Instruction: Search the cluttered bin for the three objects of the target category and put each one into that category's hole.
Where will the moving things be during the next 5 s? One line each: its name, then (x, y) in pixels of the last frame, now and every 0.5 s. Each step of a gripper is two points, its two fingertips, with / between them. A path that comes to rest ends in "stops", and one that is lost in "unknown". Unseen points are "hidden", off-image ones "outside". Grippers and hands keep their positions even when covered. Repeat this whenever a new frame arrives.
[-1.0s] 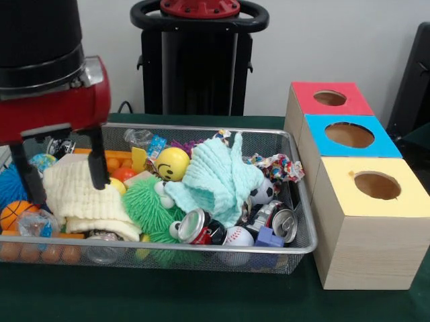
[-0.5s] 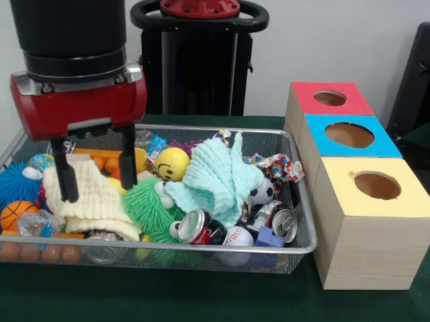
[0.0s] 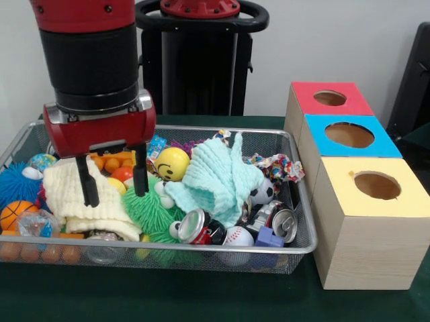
gripper: (130, 198)/(92, 207) (132, 197)/(99, 206) (131, 207)/(99, 215) (135, 221)/(105, 228) (153, 235)/(125, 242) (169, 239)/(143, 247) (168, 242)/(141, 250) (152, 246)/(152, 246) (156, 184)/(156, 184) (150, 90)/(141, 91) (150, 81)/(115, 82)

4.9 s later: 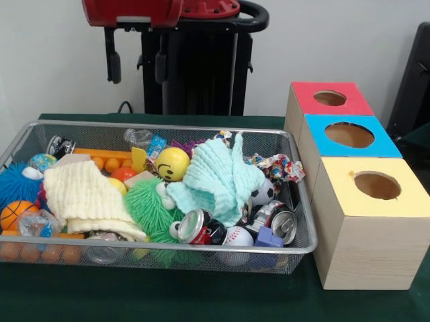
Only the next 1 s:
gripper: (148, 88)/(113, 89) (144, 155)/(110, 156) (130, 200)/(99, 202)

